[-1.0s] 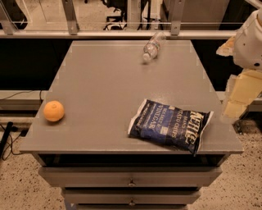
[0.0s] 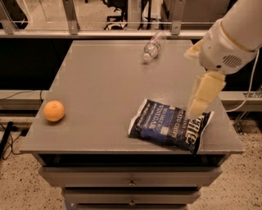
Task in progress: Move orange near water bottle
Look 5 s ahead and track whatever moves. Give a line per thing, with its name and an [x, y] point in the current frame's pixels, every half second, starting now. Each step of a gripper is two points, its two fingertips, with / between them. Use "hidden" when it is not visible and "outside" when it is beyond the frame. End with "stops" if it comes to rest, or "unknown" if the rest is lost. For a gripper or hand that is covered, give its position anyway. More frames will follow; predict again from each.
orange: [54, 111] [54, 111] [54, 111] [54, 111] [54, 111] [56, 108] [62, 100] [69, 91] [96, 62] [105, 49] [128, 38]
robot gripper with yellow fingers: [191, 117]/[185, 55] [147, 118]/[141, 62] [110, 120]/[108, 69] [80, 124]/[83, 75] [64, 128]/[70, 81] [55, 127]/[62, 85] [57, 114]/[64, 83] [60, 101]/[65, 82] [85, 70]/[90, 53] [94, 58]/[98, 40] [119, 47]/[123, 30]

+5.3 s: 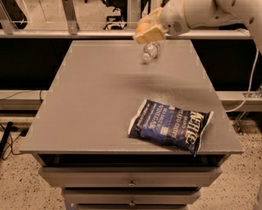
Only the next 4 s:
orange: [144, 31] [151, 32] [157, 32] [162, 34] [163, 38] [165, 42] [164, 48] [160, 55] [159, 57]
robot gripper with yellow fingers: [135, 39]/[139, 23] [142, 39]/[146, 24] [149, 38]/[153, 25] [154, 40]/[158, 28] [156, 44]/[160, 32] [157, 48]/[162, 36] [156, 53]/[161, 41] [152, 63]/[161, 42] [150, 67]/[163, 41]

